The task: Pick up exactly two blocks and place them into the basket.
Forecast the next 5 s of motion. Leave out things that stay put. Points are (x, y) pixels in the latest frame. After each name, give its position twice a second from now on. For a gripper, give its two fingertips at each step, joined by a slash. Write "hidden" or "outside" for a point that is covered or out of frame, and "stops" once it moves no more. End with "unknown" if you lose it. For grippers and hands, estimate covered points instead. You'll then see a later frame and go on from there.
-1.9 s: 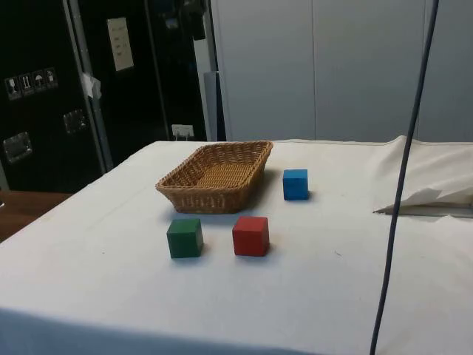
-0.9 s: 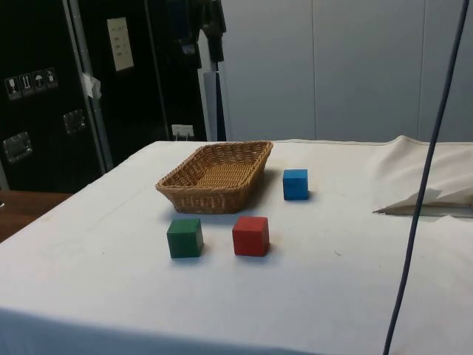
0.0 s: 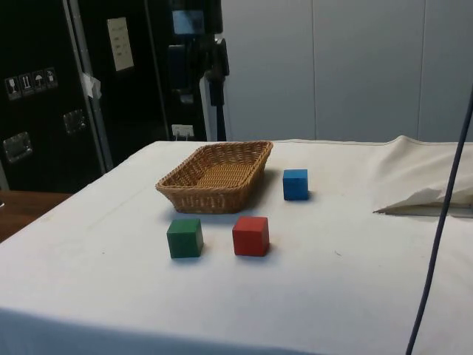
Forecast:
red block: (251, 236) (251, 236) (251, 236) (251, 236) (251, 236) (251, 236) (253, 233) (243, 215) (224, 186) (205, 157) (188, 138)
black two-finger gripper: (188, 119)/(217, 104) (189, 146)/(216, 131) (205, 185)/(229, 164) (217, 216)/(236, 193) (229, 237)/(244, 212) (243, 241)/(255, 218) (242, 248)/(251, 233) (231, 231)/(242, 215) (211, 202)/(224, 187) (191, 172)/(205, 158) (174, 152)/(190, 140)

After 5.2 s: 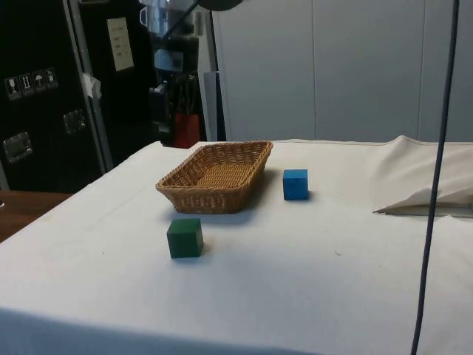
red block: (181, 131) (183, 143) (193, 155) (203, 167) (211, 176) stops
black two-finger gripper: (168, 144)/(183, 132) (171, 156)/(186, 144) (182, 164)/(196, 151) (192, 172)/(206, 158) (200, 178)/(215, 163) (192, 172)/(209, 157) (173, 157)/(192, 144) (159, 152)/(178, 139) (150, 154)/(169, 140) (150, 177)/(167, 160) (153, 207)/(168, 186)

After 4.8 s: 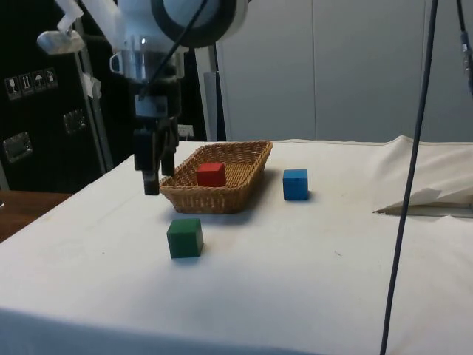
green block: (185, 238) (185, 238) (186, 237) (184, 239) (183, 240) (183, 239) (184, 237) (186, 228) (188, 207) (189, 185) (196, 168)
black two-finger gripper: (152, 194)/(168, 175) (154, 226)/(169, 203) (173, 242)/(183, 218) (173, 235)/(183, 212) (176, 231)/(185, 208) (177, 235)/(186, 214) (177, 243)/(186, 225) (177, 239)/(187, 223) (179, 218)/(190, 203) (180, 197)/(192, 183) (186, 179)/(199, 166)

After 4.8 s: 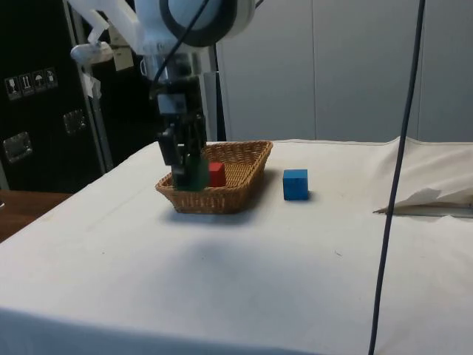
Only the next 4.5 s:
green block: (191, 172) (203, 161) (215, 150) (227, 140) (233, 141) (235, 156) (234, 164) stops
black two-finger gripper: (181, 184)/(194, 171) (194, 171)/(206, 160) (207, 159)/(218, 148) (219, 148)/(230, 139) (226, 150)/(236, 141) (228, 162)/(238, 152) (225, 160)/(239, 147) (215, 152)/(229, 139) (198, 148)/(215, 136) (182, 144)/(202, 132)

